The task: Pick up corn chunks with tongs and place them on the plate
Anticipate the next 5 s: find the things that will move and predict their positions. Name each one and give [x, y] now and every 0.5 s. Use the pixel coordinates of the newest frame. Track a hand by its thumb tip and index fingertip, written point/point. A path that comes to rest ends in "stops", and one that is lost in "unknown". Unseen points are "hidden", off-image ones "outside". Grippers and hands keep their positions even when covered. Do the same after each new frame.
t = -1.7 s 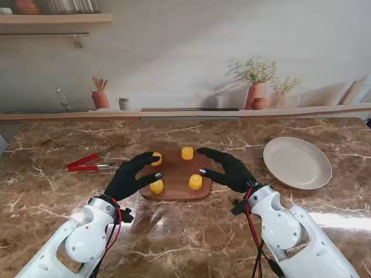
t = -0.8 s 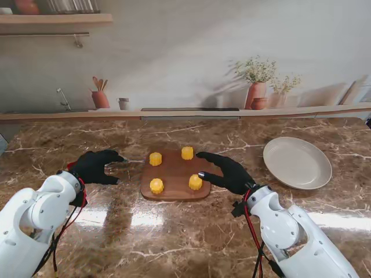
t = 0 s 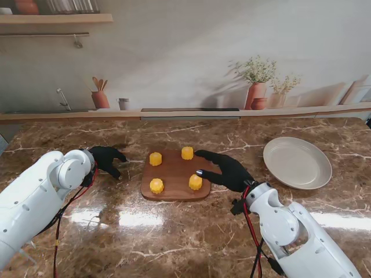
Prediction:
red-handled metal tongs: [96, 161] [98, 161] [98, 160] [96, 156] [112, 139] [168, 127] [205, 124] [218, 129] [221, 132] [221, 134] [222, 137]
left black-gloved robot hand: [119, 177]/[126, 160] [117, 175]/[125, 162] [114, 173]/[121, 161] [111, 163]/[114, 153] [121, 137]/[120, 127] [164, 124]/[160, 110] [203, 123]/[199, 109] [215, 130]/[210, 115] [218, 132]/[212, 117] [214, 131]/[209, 117] [210, 129]/[205, 118]
right black-gloved robot hand: [197, 172]/[195, 153] [197, 172]/[195, 154] [198, 172]/[196, 154] [199, 171]/[197, 153] [201, 169]/[202, 148] [204, 166]/[214, 140] [210, 161]/[227, 134] [213, 152]/[229, 128] [213, 146]/[227, 128] stops

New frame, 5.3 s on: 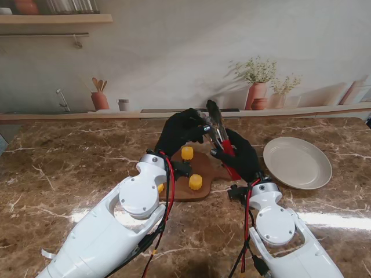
red-handled metal tongs: [221, 139] [221, 140] [221, 142] [227, 143] [237, 167] [234, 187] [230, 186] [225, 184] [223, 184] [244, 171] [289, 159]
yellow corn chunk: [195, 182] [195, 182] [195, 182] [195, 182] [195, 182] [195, 182] [195, 182] [195, 182] [194, 182] [216, 164] [264, 150]
left black-gloved robot hand: [208, 128]/[203, 118] [208, 129]/[202, 118] [208, 130]/[202, 118] [205, 133]/[206, 115] [180, 138]/[179, 118] [162, 148]/[161, 127] [154, 154]/[153, 134] [152, 157]/[152, 137] [152, 158]/[151, 139] stops
right black-gloved robot hand: [212, 152]/[226, 130] [213, 150]/[225, 131] [212, 152]/[225, 136] [219, 151]/[230, 136] [229, 179]/[238, 159] [229, 199]/[235, 179] [225, 198]/[231, 178] [221, 194]/[225, 176] [219, 194]/[223, 177] [239, 180]/[246, 166] [282, 168]/[294, 155]

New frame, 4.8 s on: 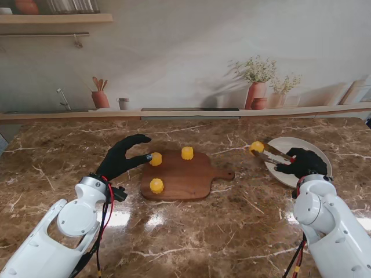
red-handled metal tongs: [283, 159] [300, 161] [299, 158] [257, 156] [232, 155] [216, 155] [211, 155] [227, 146] [266, 144] [304, 150] [298, 151]
yellow corn chunk: [257, 148] [277, 153] [281, 156] stops
yellow corn chunk: [187, 153] [187, 153] [187, 153] [187, 153] [187, 153] [187, 153] [188, 151] [205, 139] [246, 134] [285, 145] [292, 155]
right black-gloved robot hand: [275, 167]/[287, 153] [293, 170]/[305, 158] [292, 169]/[306, 155] [252, 167]/[261, 152] [228, 165]/[236, 150] [213, 165]/[221, 148] [209, 164]/[214, 148] [225, 156]/[231, 141] [263, 154]/[272, 140] [298, 161]/[312, 148] [292, 163]/[305, 148]

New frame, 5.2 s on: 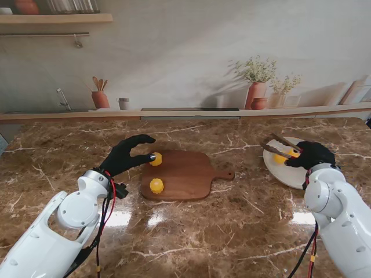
red-handled metal tongs: [291, 151] [224, 170] [202, 182] [191, 184] [184, 186] [188, 183] [241, 160] [292, 154] [318, 172] [296, 164] [227, 153]
yellow corn chunk: [157, 186] [157, 186] [157, 186] [157, 186] [156, 186] [164, 182] [219, 154] [271, 144] [299, 163] [299, 180] [300, 178]
right black-gloved robot hand: [285, 163]/[297, 146] [224, 182]/[227, 163] [203, 194]/[205, 173] [192, 197]/[194, 173] [184, 198]/[185, 175] [190, 192]/[189, 174] [242, 171]/[246, 153] [289, 166]/[298, 149] [315, 185]/[326, 169] [293, 179]/[304, 160] [224, 164]/[229, 147]

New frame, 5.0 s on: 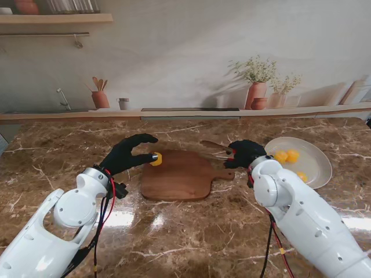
red-handled metal tongs: [227, 153] [201, 154] [188, 156] [179, 157] [174, 158] [175, 159] [183, 160] [193, 156] [243, 145] [286, 153] [297, 162]
yellow corn chunk: [155, 159] [155, 159] [155, 159] [154, 159] [154, 159] [156, 159] [164, 160] [174, 155] [228, 141] [273, 149] [279, 164]
left black-gloved robot hand: [157, 157]/[157, 140] [159, 154]/[160, 137] [160, 153]/[161, 137] [157, 155]/[157, 138] [155, 155]/[155, 139] [154, 156]/[154, 139] [155, 156]/[155, 139] [154, 155]/[154, 138] [153, 155]/[153, 138] [151, 155]/[150, 139] [149, 156]/[148, 139]
right black-gloved robot hand: [224, 164]/[229, 147] [203, 166]/[205, 147] [192, 167]/[195, 148] [181, 169]/[185, 149] [177, 169]/[179, 149] [178, 169]/[179, 151] [184, 170]/[184, 153] [195, 164]/[194, 148] [245, 156]/[249, 140] [286, 165]/[294, 149] [297, 175]/[306, 158]

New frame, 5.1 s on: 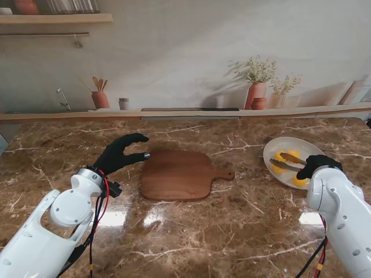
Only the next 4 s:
red-handled metal tongs: [297, 164] [274, 167] [244, 195] [233, 214] [233, 215] [237, 221] stops
left black-gloved robot hand: [149, 156]/[148, 140] [150, 156]/[149, 140] [150, 156]/[150, 140] [151, 156]/[151, 140] [151, 157]/[151, 140] [152, 157]/[151, 140] [153, 159]/[153, 140] [158, 163]/[157, 141] [161, 166]/[161, 144]
right black-gloved robot hand: [297, 177]/[307, 160] [272, 180]/[277, 163] [245, 207]/[243, 187] [233, 227]/[228, 202] [232, 229]/[226, 200] [233, 227]/[226, 197] [230, 208]/[225, 177] [222, 177]/[218, 149] [214, 164]/[211, 140]

